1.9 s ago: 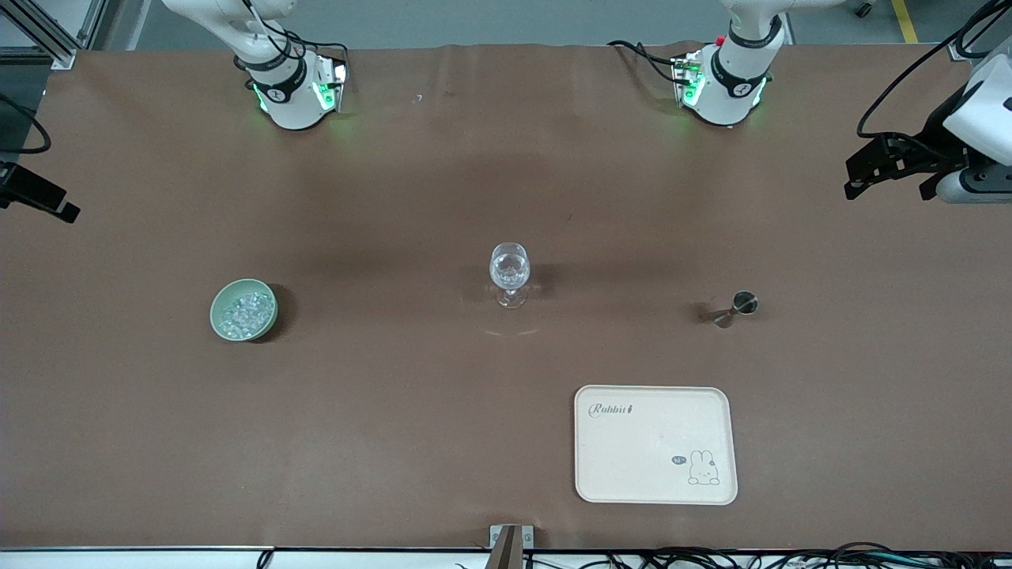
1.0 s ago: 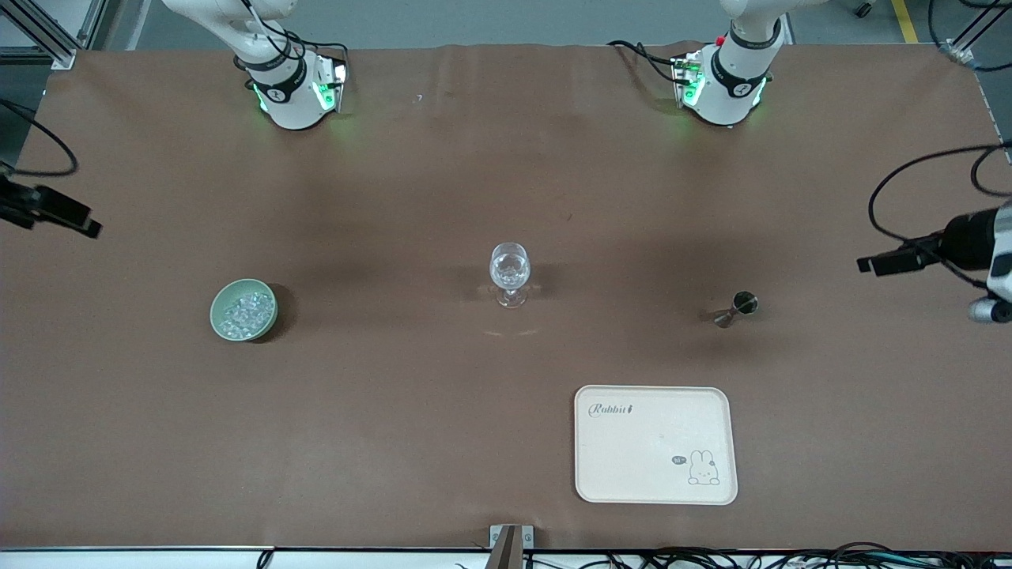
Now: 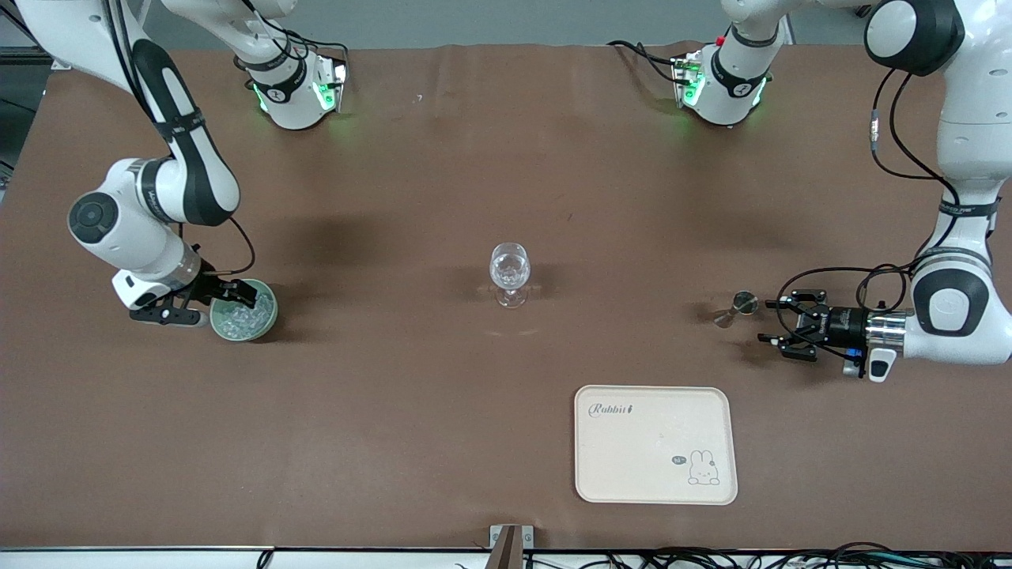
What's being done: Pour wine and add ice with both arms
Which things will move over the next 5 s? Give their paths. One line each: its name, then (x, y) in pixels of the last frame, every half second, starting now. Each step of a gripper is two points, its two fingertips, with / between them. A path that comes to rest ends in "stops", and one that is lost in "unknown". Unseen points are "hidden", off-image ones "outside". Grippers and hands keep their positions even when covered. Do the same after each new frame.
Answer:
steel jigger: (735, 310) (735, 310) (735, 310) (735, 310) (735, 310) (710, 309) (676, 307) (615, 293) (559, 270) (532, 256) (520, 251)
robot's left gripper: (759, 336)/(765, 305) (745, 335)/(749, 307) (733, 328)/(739, 301) (728, 324)/(733, 303) (724, 321)/(728, 304) (722, 316)/(724, 308) (684, 313)/(687, 304) (612, 303)/(615, 293) (559, 277)/(563, 267) (544, 270)/(548, 259) (538, 268)/(541, 257)
robot's right gripper: (208, 301)/(249, 304) (227, 304)/(258, 306) (234, 301)/(258, 303) (235, 302)/(257, 303) (237, 303)/(256, 304) (238, 303)/(256, 304) (242, 304)/(253, 304) (231, 304)/(242, 304) (180, 293)/(192, 294) (79, 232)/(93, 234) (49, 212)/(65, 214)

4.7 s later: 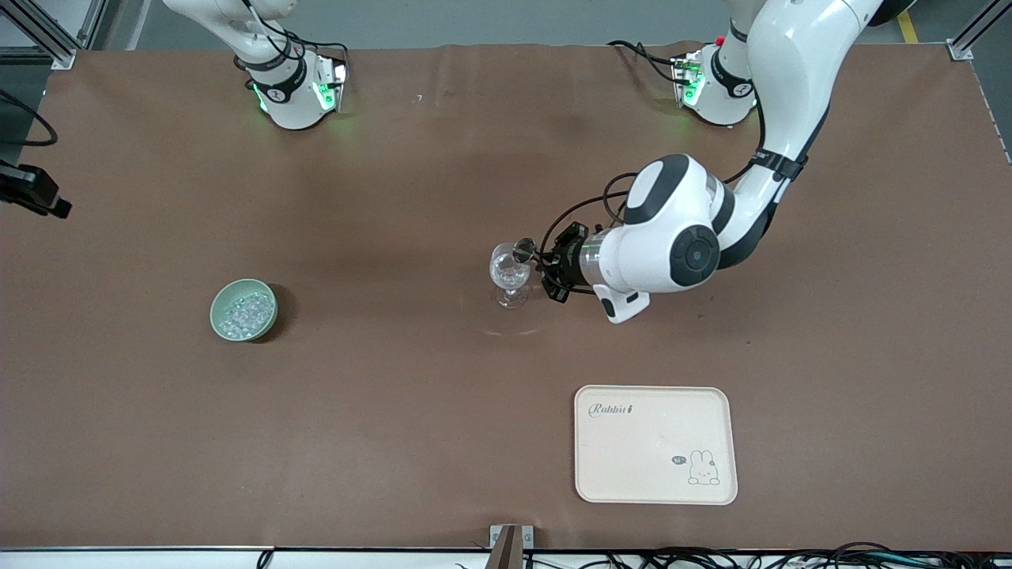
steel jigger: (523, 253) (519, 250) (517, 250) (557, 281) (608, 321) (681, 404) (690, 428) stops
robot's left gripper: (539, 268)/(543, 257) (537, 266)/(540, 256) (534, 264)/(538, 254) (542, 273)/(545, 263) (609, 333)/(610, 321) (677, 413)/(674, 402) (683, 441)/(678, 430) (694, 445)/(687, 430) (734, 448)/(719, 402) (795, 408)/(806, 367) (850, 350)/(897, 331)
robot's right gripper: (54, 212)/(69, 214) (55, 215)/(70, 217) (57, 214)/(72, 216) (65, 206)/(80, 207) (79, 207)/(95, 207) (224, 206)/(239, 209) (369, 226)/(382, 229) (470, 236)/(483, 239) (490, 250)/(502, 253) (496, 247)/(507, 250) (502, 250)/(513, 252)

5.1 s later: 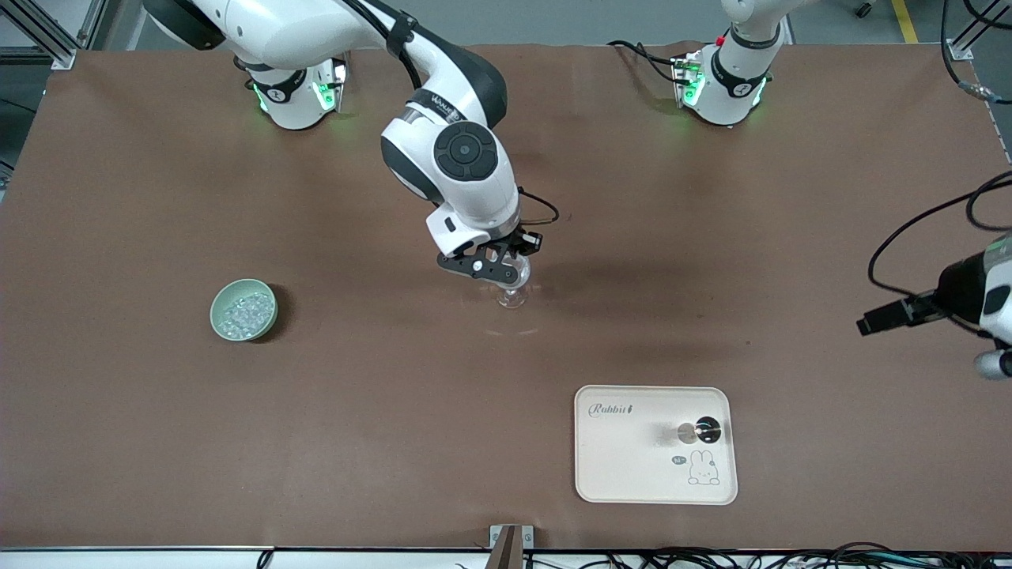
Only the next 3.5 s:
robot's left gripper: (861, 330)/(915, 317) (844, 253)/(911, 249) (843, 196)/(910, 196) (836, 184)/(903, 185) (837, 185)/(904, 186) (842, 186)/(909, 186) stops
robot's right gripper: (502, 250)/(514, 252) (501, 250)/(514, 253) (493, 248)/(522, 254) (419, 261)/(471, 277) (216, 249)/(271, 278) (45, 235)/(105, 262) (11, 214)/(75, 235) (5, 214)/(71, 230)

